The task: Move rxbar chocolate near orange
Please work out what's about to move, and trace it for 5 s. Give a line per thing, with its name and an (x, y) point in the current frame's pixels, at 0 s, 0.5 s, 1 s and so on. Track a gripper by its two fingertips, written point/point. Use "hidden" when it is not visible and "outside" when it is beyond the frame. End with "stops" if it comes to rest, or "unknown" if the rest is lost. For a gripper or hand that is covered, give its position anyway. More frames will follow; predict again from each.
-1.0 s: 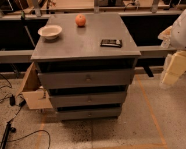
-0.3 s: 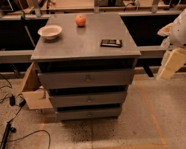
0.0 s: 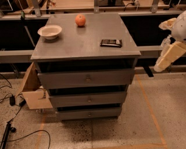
black rxbar chocolate bar: (111, 43) (111, 43) (111, 43) (111, 43) (111, 43) (111, 43) (111, 43) (111, 43) (111, 43) (109, 43) (106, 43)
robot gripper with yellow fingers: (157, 69)/(160, 26) (150, 57)/(157, 21) (142, 52)/(150, 20) (136, 48)/(145, 21) (130, 45)/(141, 21) (124, 47)/(136, 25) (119, 48)/(131, 28) (114, 48)/(125, 32) (110, 47)/(117, 36) (108, 46)/(113, 38) (106, 45)/(109, 39)

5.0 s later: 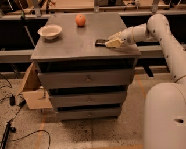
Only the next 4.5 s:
black rxbar chocolate bar: (106, 43) (104, 30) (100, 21) (97, 21) (94, 22) (91, 22) (87, 24) (87, 31) stops
robot gripper with yellow fingers: (106, 45)/(109, 39) (105, 29)/(106, 25) (102, 20)/(102, 17) (97, 19)/(98, 17) (94, 20)/(94, 17) (90, 20)/(91, 18) (87, 21)/(88, 19) (85, 26)/(94, 13) (91, 29)/(108, 6) (104, 24)/(123, 0)

